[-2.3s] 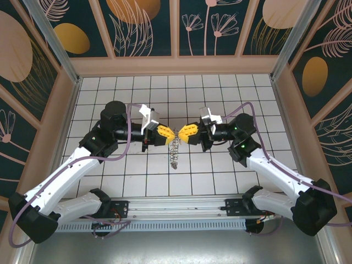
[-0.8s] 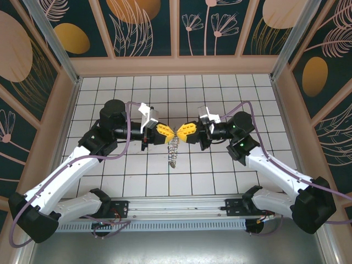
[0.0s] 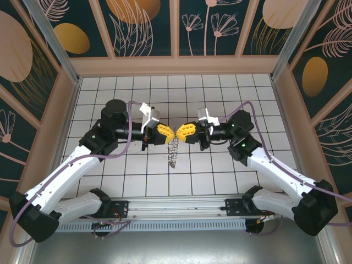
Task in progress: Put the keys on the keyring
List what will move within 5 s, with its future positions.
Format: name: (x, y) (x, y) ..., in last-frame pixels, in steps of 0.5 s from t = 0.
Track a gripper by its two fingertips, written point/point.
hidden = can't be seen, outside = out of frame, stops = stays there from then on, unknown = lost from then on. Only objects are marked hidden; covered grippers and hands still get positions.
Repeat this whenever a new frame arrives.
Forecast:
large metal keyring with small rings: (173, 147) (173, 146) (173, 145) (174, 144) (173, 143) (172, 143) (172, 143) (171, 142) (168, 138) (168, 139) (172, 142)
robot's left gripper: (174, 135)/(174, 135) (175, 133)/(175, 133) (175, 131)/(175, 131) (175, 130)/(175, 130) (175, 126)/(175, 126) (173, 129)/(173, 129) (172, 129)/(172, 129) (172, 128)/(172, 128) (172, 128)/(172, 128) (171, 129)/(171, 129) (169, 124)/(170, 130)
robot's right gripper: (177, 134)/(177, 134) (177, 133)/(177, 133) (178, 134)/(178, 134) (178, 136)/(178, 134) (179, 140)/(180, 134) (183, 131)/(184, 124) (177, 134)/(177, 126) (174, 135)/(174, 129) stops

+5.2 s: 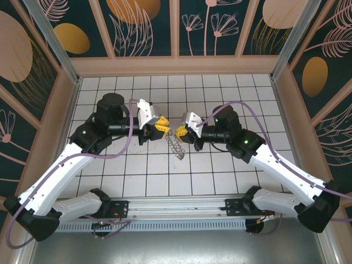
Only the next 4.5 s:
robot's left gripper: (169, 123)/(170, 129) (168, 127)/(170, 132) (173, 126)/(175, 132) (174, 126)/(174, 126) (176, 126)/(176, 126) (177, 127)/(177, 127) (177, 127)/(177, 127) (177, 127)/(177, 127) (178, 130)/(178, 130) (179, 131)/(179, 131)
robot's right gripper: (176, 133)/(176, 133) (176, 129)/(176, 129) (176, 128)/(176, 128) (177, 126)/(177, 126) (178, 126)/(178, 126) (178, 127)/(179, 123) (178, 127)/(180, 121) (178, 127)/(180, 123) (180, 130)/(181, 125) (181, 134)/(182, 130)

